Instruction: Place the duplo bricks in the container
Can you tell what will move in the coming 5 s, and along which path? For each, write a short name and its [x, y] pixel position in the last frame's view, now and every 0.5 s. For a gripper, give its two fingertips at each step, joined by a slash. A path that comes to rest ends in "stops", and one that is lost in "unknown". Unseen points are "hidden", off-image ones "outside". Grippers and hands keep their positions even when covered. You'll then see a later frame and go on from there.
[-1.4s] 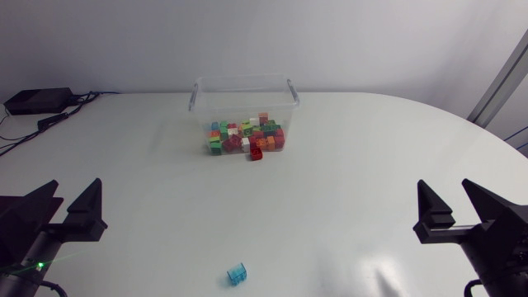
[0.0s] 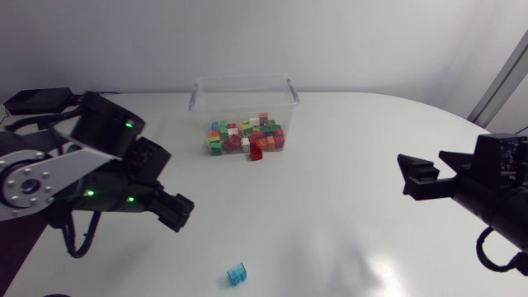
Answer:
translucent blue duplo brick: [237, 274] hidden hidden hidden [219, 222] [212, 163] [209, 115] [205, 103] stops
robot's left gripper: [165, 195]/[195, 216] [212, 238]/[234, 273] [221, 260]/outside [232, 268]/[242, 288] [218, 257]/[224, 268] [206, 172]/[213, 178] [204, 119]/[212, 123] [200, 111]/[209, 114] stops
robot's right gripper: [391, 161]/[434, 158] [363, 182]/[397, 174] [340, 183]/[372, 173] [334, 184]/[365, 173] [302, 187]/[330, 175] [255, 177]/[281, 167] [248, 163]/[273, 155] [248, 161]/[271, 154] [256, 165]/[278, 156] [248, 162]/[268, 155] [252, 159]/[261, 157]

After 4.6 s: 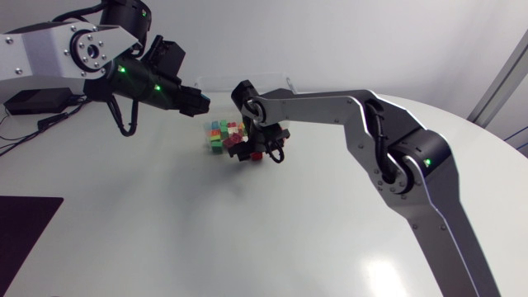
translucent blue duplo brick: [203, 100] [204, 101] hidden hidden [233, 128] stops
red duplo brick: [256, 153] [255, 153] hidden hidden hidden hidden hidden hidden [265, 121] stops
robot's left gripper: [201, 111]/[209, 114] [201, 111]/[209, 114] [206, 98]/[215, 101] [215, 77]/[225, 78] [208, 73]/[225, 75] [159, 43]/[194, 43] [142, 77]/[179, 81] [120, 87]/[158, 93] [74, 116]/[117, 124] [55, 130]/[103, 138] [49, 145]/[100, 156]
robot's right gripper: [248, 160]/[267, 154] [252, 159]/[261, 157] [267, 150]/[277, 147] [269, 99]/[282, 97] [258, 89]/[270, 87] [245, 76]/[256, 75] [244, 78]/[254, 77] [245, 85]/[275, 80] [304, 75]/[345, 67] [386, 105]/[436, 99] [425, 156]/[479, 150]

